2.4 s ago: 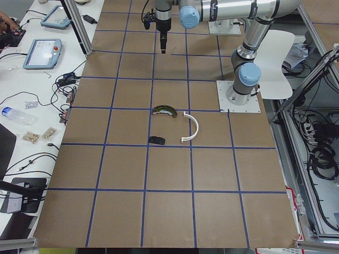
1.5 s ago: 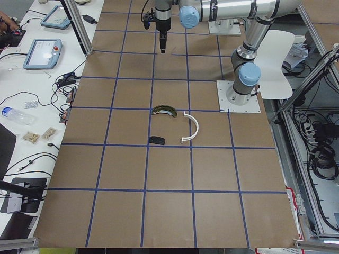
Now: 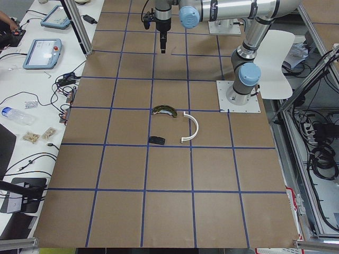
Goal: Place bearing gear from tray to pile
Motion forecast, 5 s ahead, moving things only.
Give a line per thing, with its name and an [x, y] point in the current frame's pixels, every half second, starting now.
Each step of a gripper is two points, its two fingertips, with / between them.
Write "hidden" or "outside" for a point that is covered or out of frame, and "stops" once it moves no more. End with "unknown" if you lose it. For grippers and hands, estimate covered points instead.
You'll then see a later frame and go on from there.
small black bearing gear: hidden hidden hidden [153, 33] [158, 45] [162, 57] [164, 62] stops
robot's left gripper: [163, 54]/[164, 44] [163, 54]/[164, 44] [163, 54]/[164, 44] [164, 54]/[164, 44] [163, 55]/[164, 45] [161, 56]/[163, 46] [159, 55]/[160, 45] [161, 55]/[161, 45] [161, 58]/[161, 48] [162, 62]/[162, 53] [164, 66]/[164, 57]
robot's right gripper: outside outside [149, 13]/[148, 11] [155, 38]/[155, 37] [165, 54]/[165, 52] [161, 50]/[159, 44] [152, 21]/[150, 15] outside outside outside outside

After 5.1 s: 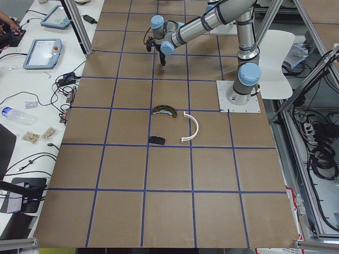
small black bearing gear: [164, 62] [164, 62] [164, 62] [162, 63] [152, 64] [147, 78] [148, 95] [152, 110] [156, 119] [160, 119] [164, 120]
small black bearing gear: hidden hidden hidden hidden hidden hidden hidden hidden [159, 38] [164, 48] [170, 58]
robot's left gripper: [164, 66]/[164, 58] [165, 67]/[165, 61] [165, 66]/[165, 61] [164, 64]/[164, 62] [155, 63]/[155, 60] [147, 81]/[147, 78] [152, 110]/[152, 106] [157, 120]/[157, 116] [162, 120]/[162, 117] [165, 120]/[165, 117] [164, 121]/[164, 115]
robot's right gripper: outside outside outside outside outside outside [154, 14]/[152, 12] [158, 35]/[157, 33] [167, 54]/[166, 51] [168, 61]/[167, 57] [156, 48]/[154, 40]

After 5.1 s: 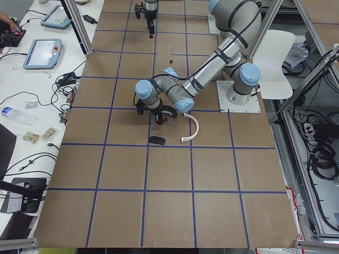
small black bearing gear: [171, 61] [171, 61] [171, 61] [171, 61] [171, 61] [171, 61] [171, 61] [171, 61] [171, 62] [170, 62] [162, 63]
robot's left gripper: [163, 122]/[163, 112] [150, 106]/[151, 93] [144, 75]/[148, 64] [154, 61]/[156, 51] [163, 60]/[165, 51] [169, 64]/[169, 55] [170, 64]/[170, 57] [170, 65]/[171, 58] [171, 65]/[171, 59] [171, 65]/[172, 60] [170, 62]/[170, 60]
robot's right gripper: [152, 39]/[150, 31] [149, 6]/outside outside outside outside outside outside stops

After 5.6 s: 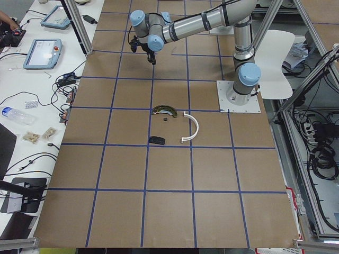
small black bearing gear: [154, 63] [154, 89] [155, 113] [161, 120] [163, 123] [164, 123] [165, 124] stops
robot's left gripper: [155, 64]/[155, 62] [150, 89]/[150, 86] [157, 115]/[157, 111] [164, 122]/[164, 118] [166, 122]/[166, 119] [167, 123]/[167, 120] [167, 124]/[167, 120] [167, 125]/[166, 118] [161, 122]/[161, 111] [147, 94]/[149, 81] [146, 58]/[149, 48]

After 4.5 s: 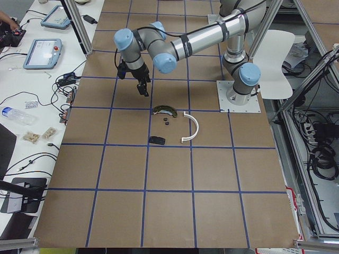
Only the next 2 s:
robot's left gripper: [148, 96]/[149, 83] [145, 60]/[149, 50] [151, 43]/[155, 32] [156, 44]/[159, 33] [155, 47]/[158, 36]

